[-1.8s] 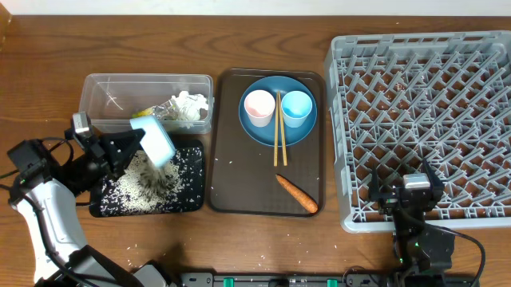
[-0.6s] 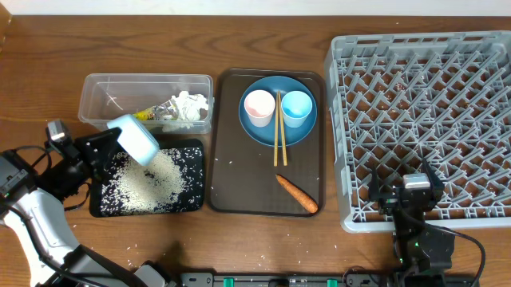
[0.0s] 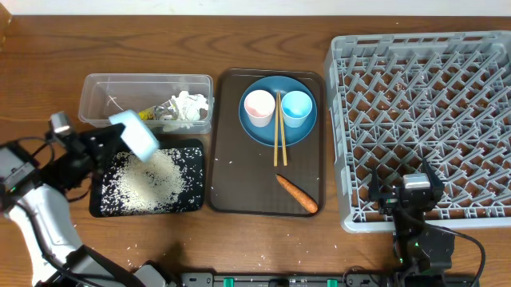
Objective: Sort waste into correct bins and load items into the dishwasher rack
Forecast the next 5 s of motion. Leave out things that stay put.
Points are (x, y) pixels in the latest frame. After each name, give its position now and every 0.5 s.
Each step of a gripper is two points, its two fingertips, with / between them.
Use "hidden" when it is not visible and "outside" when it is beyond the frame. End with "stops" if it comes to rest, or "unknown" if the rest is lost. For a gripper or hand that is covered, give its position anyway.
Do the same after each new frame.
light blue bowl: (135, 135) (186, 139) (213, 145) (224, 154) (235, 163) stops
left gripper: (125, 127)/(122, 132) (194, 132)/(191, 137) (227, 138)/(224, 144) (237, 144)/(233, 151) (247, 150)/(242, 158) (211, 114)/(205, 124) (192, 102)/(185, 111) (188, 110)/(180, 119) (180, 120)/(172, 128) (162, 120)/(154, 128) (113, 143)/(105, 159)

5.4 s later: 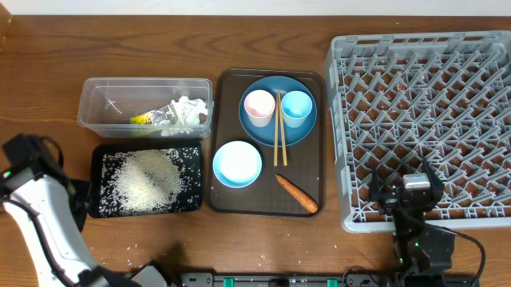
left gripper: (86, 185)/(81, 214) (94, 196)/(91, 221) (97, 194)/(94, 217) (98, 192)/(96, 215) (99, 191)/(97, 213) (115, 173)/(113, 194) (146, 142)/(141, 160) (179, 121)/(173, 138) (219, 120)/(213, 140) (259, 146)/(253, 165) (293, 171)/(282, 191)

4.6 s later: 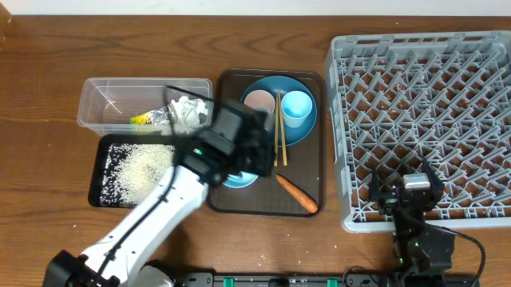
left gripper: (270, 155)/(263, 174) (301, 177)/(289, 197) (307, 182)/(292, 201) (305, 187)/(288, 205) (302, 189)/(286, 207) (298, 186)/(286, 206) (296, 186)/(287, 201) (296, 185)/(287, 198) (297, 183)/(286, 197) (294, 185)/(283, 204) (291, 188)/(282, 208)

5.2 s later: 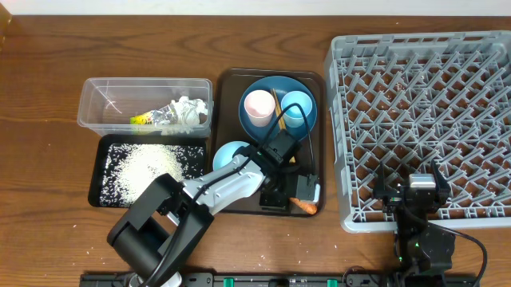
orange carrot: (296, 199) (296, 200) (299, 185) hidden hidden (186, 167) (192, 172) stops
left gripper: (291, 190)/(282, 207) (290, 192)/(284, 205) (292, 177)/(287, 190) (255, 159)/(248, 168) (212, 155)/(203, 158) (192, 166)/(181, 163) (199, 166)/(186, 163) (195, 146)/(179, 144) (188, 117)/(171, 117) (130, 92)/(113, 81) (79, 96)/(57, 72)

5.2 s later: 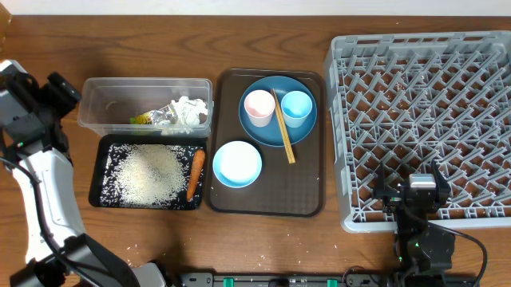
left gripper: (79, 98)/(54, 74) (73, 85)/(47, 61) (75, 83)/(51, 58) (108, 82)/(98, 55) (179, 89)/(188, 62) (211, 99)/(220, 75) (193, 86)/(204, 58) (177, 81)/(183, 50) (182, 81)/(189, 51) (206, 86)/(222, 64) (235, 97)/(249, 82)
right gripper: (381, 163)/(434, 160) (394, 152)/(450, 155) (401, 104)/(461, 103) (372, 19)/(422, 14) (367, 9)/(407, 16) (359, 29)/(380, 49) (357, 41)/(373, 62) (357, 51)/(368, 72) (355, 60)/(365, 82) (346, 84)/(357, 106) (346, 113)/(355, 135)

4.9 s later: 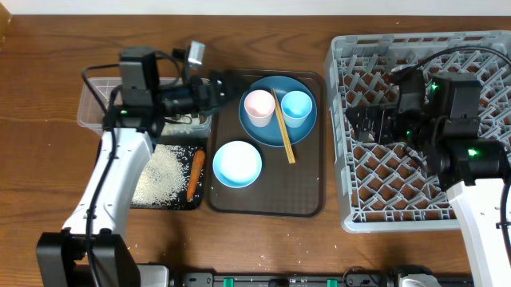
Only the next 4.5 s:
pink cup: (259, 108) (259, 108) (259, 108) (259, 108) (259, 108) (258, 105) (251, 94) (258, 97) (277, 109) (289, 113)
left gripper: (232, 94)/(246, 79) (249, 107)/(259, 94) (257, 119)/(265, 106) (256, 123)/(263, 109) (252, 120)/(260, 110) (247, 116)/(255, 109) (239, 106)/(246, 99) (242, 105)/(249, 99) (254, 111)/(261, 103) (265, 112)/(272, 105)
right gripper: (346, 111)/(355, 132) (345, 124)/(355, 144) (345, 126)/(356, 146) (345, 124)/(356, 145) (345, 124)/(356, 145) (345, 124)/(356, 145) (345, 124)/(356, 145) (337, 129)/(348, 133) (324, 136)/(336, 113) (303, 148)/(321, 108)

